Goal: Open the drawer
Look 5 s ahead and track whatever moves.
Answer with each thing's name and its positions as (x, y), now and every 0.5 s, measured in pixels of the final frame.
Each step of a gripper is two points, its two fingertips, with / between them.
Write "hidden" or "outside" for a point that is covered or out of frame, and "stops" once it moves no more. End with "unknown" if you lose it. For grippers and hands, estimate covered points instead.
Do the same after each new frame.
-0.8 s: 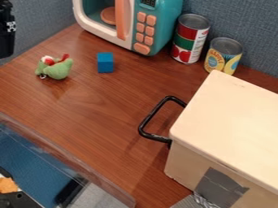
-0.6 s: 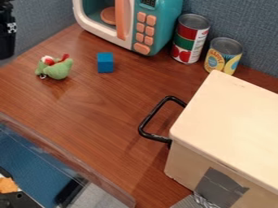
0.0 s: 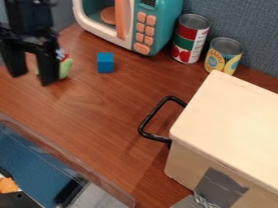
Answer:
wooden drawer with red front and black handle: (223, 139) (223, 139) (223, 139) (223, 139) (223, 139) (223, 139) (207, 132) (187, 124) (171, 117) (160, 114) (152, 112)
black robot gripper: (18, 76)/(48, 84) (70, 99)/(102, 107) (112, 110)/(145, 121) (137, 111)/(168, 123) (139, 118)/(168, 128) (145, 124)/(163, 132) (133, 116)/(144, 122) (115, 105)/(124, 109) (101, 99)/(109, 103) (88, 99)/(96, 103) (72, 90)/(86, 98)

